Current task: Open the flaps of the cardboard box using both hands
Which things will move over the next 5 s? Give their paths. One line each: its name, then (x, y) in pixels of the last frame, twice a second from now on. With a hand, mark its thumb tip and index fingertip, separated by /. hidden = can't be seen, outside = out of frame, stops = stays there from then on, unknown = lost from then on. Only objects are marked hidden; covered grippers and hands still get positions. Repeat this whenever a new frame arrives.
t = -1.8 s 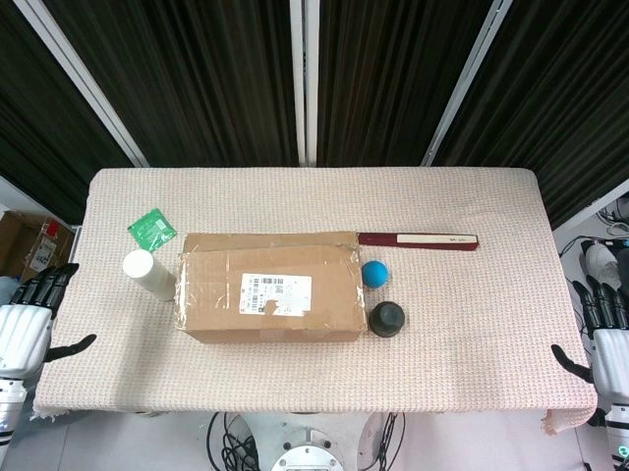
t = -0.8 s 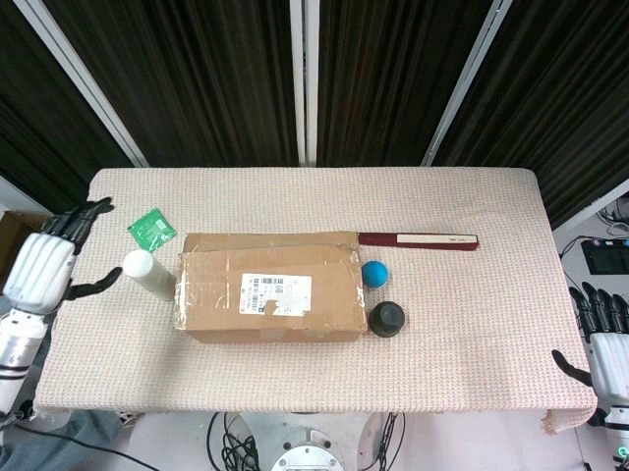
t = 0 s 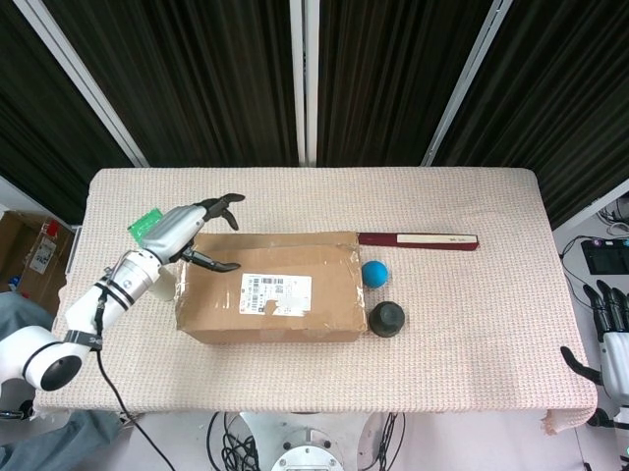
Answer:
cardboard box: (270, 287) (270, 287) (270, 287) (269, 287) (270, 287) (269, 313) (270, 302) (270, 297) stops
left hand: (240, 266)/(237, 230) (239, 271)/(232, 243) (242, 275)/(233, 248) (240, 275)/(239, 250) (225, 321)/(237, 288) (201, 358)/(224, 334) (168, 323)/(176, 248) (111, 320)/(90, 243) (87, 325)/(54, 254) stops
right hand: (561, 347)/(585, 286) (560, 345)/(583, 284) (560, 343)/(584, 283) (557, 341)/(581, 281) (552, 341)/(574, 281) (548, 341)/(570, 282) (514, 323)/(529, 257) (410, 305)/(400, 236) (341, 311)/(315, 244) (322, 315)/(294, 254) (316, 294)/(289, 231)

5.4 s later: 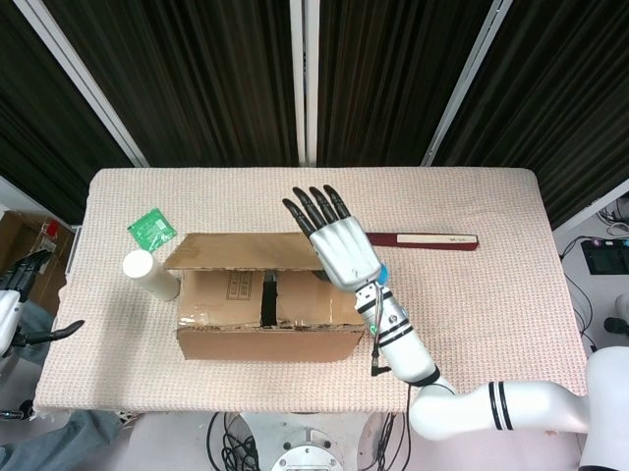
cardboard box: (270, 295) (269, 279) (271, 270) (271, 294) (271, 294) (271, 294) (271, 294) (271, 294) (270, 294) (266, 294) (260, 294)
left hand: (84, 322)/(51, 252) (77, 321)/(43, 253) (80, 318)/(47, 247) (127, 291)/(107, 211) (221, 293)/(232, 229) (274, 313)/(288, 284) (268, 313)/(286, 293) (256, 312)/(275, 297) (247, 310)/(267, 291) (235, 306)/(253, 287) (222, 301)/(237, 285)
right hand: (313, 270)/(284, 200) (324, 209)/(303, 142) (328, 190)/(310, 125) (423, 214)/(429, 145) (534, 265)/(572, 196) (582, 290)/(626, 229) (582, 291)/(627, 231) (583, 287)/(627, 227) (577, 284)/(626, 222) (574, 283)/(625, 219) (572, 282)/(625, 218)

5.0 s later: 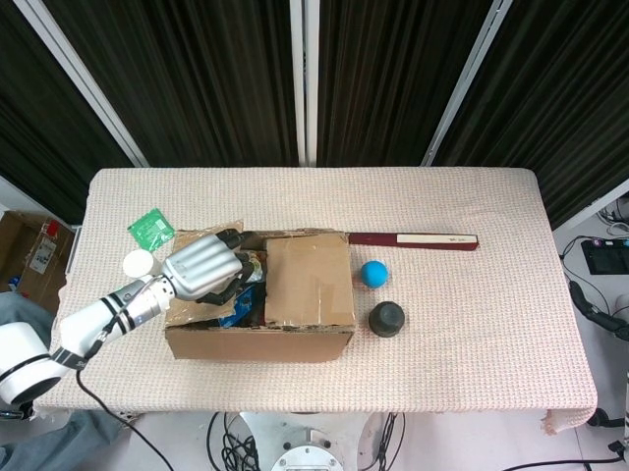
cardboard box: (260, 294) (260, 294) (255, 293) (242, 291) (226, 291) (222, 293) (222, 293) (222, 293) (223, 293) (232, 294) (240, 294)
left hand: (222, 301)/(237, 285) (197, 294)/(212, 280) (161, 286)/(183, 265) (120, 278)/(144, 251) (83, 274)/(87, 230) (70, 277)/(47, 208) outside outside outside (56, 344)/(20, 266) (70, 341)/(37, 261)
right hand: (572, 282)/(625, 218) (563, 281)/(622, 215) (552, 282)/(608, 215) (544, 283)/(597, 216) (529, 282)/(568, 217) (447, 280)/(453, 233) (293, 285)/(263, 272) (266, 299)/(235, 278) (270, 299)/(248, 276) (286, 295)/(266, 275) (323, 279)/(304, 265)

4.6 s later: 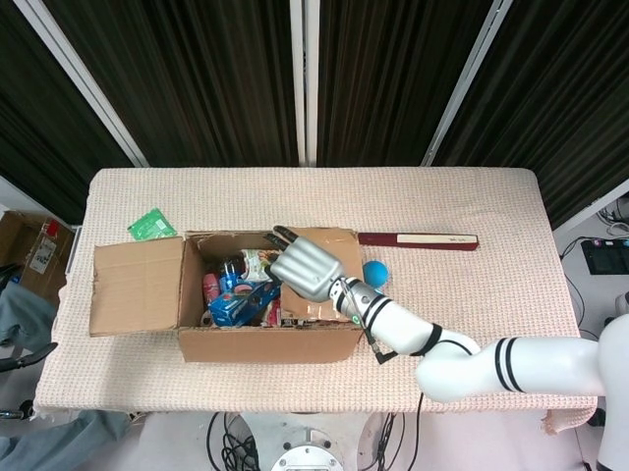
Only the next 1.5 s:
cardboard box: (235, 294) (241, 294) (244, 293) (275, 288)
left hand: (56, 344)/(20, 266) (73, 340)/(42, 260) (96, 335)/(71, 257) (112, 332)/(93, 255)
right hand: (290, 293)/(269, 276) (332, 275)/(313, 262) (373, 269)/(353, 255) (426, 266)/(403, 250)

